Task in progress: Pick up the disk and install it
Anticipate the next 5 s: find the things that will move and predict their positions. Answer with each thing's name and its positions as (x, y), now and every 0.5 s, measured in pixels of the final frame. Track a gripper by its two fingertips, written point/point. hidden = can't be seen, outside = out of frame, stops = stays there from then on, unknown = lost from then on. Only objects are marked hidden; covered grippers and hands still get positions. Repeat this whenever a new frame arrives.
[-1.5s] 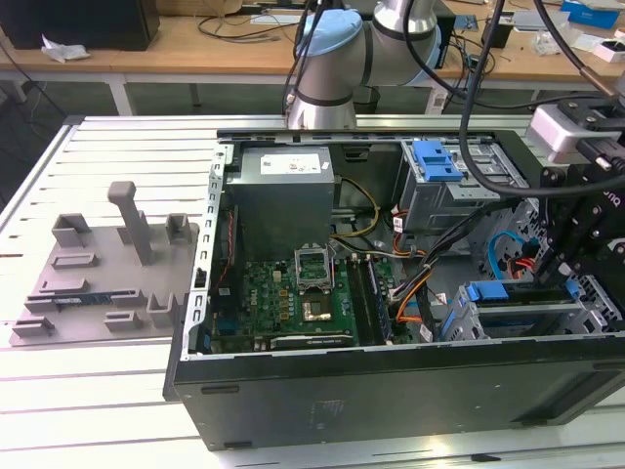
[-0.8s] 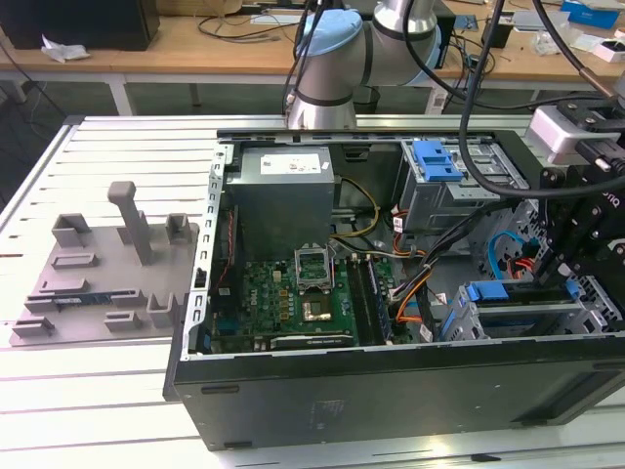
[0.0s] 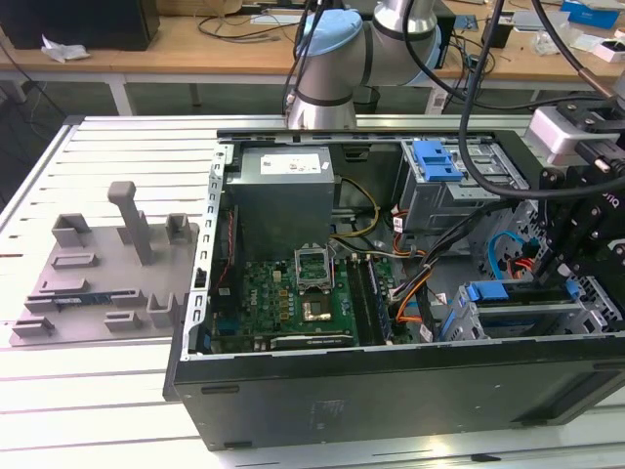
gripper: (544, 274)/(548, 279) (544, 274)/(547, 279) (544, 274)/(547, 279) (543, 275)/(546, 280) (543, 275)/(546, 280) (543, 275)/(546, 280) (542, 275)/(546, 281) (542, 276)/(545, 281) (542, 276)/(545, 282) (538, 267)/(552, 288) (536, 251)/(563, 288)

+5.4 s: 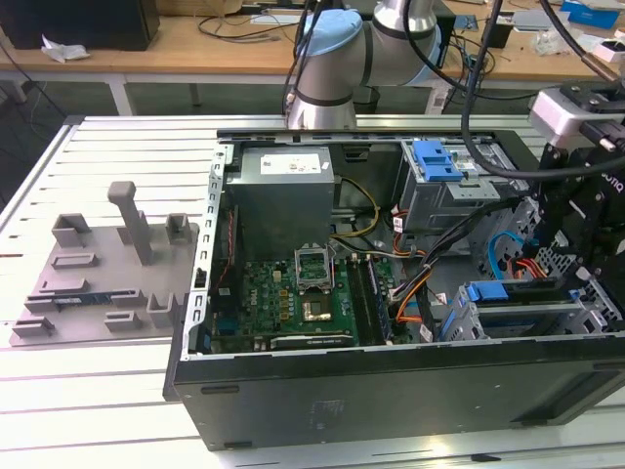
gripper: (538, 245)/(565, 282) (540, 236)/(568, 272) (540, 234)/(568, 270) (540, 234)/(568, 270) (540, 234)/(568, 270) (540, 234)/(568, 269) (536, 228)/(564, 261) (532, 229)/(559, 258) (535, 236)/(553, 254) stops

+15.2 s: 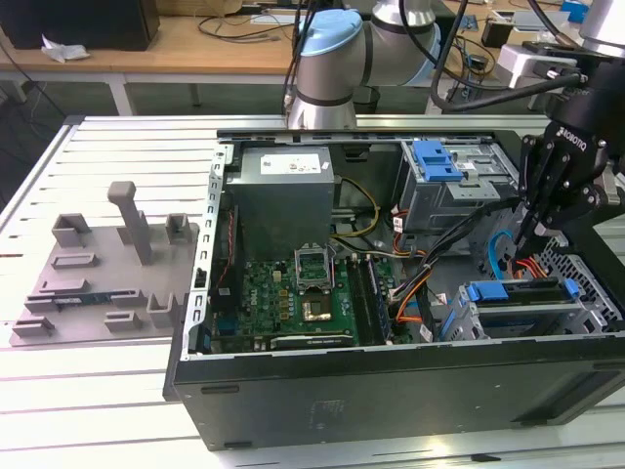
gripper: (525, 244)/(528, 248) (528, 249)/(531, 253) (532, 251)/(535, 255) (533, 254)/(536, 258) (536, 258)/(538, 263) stops

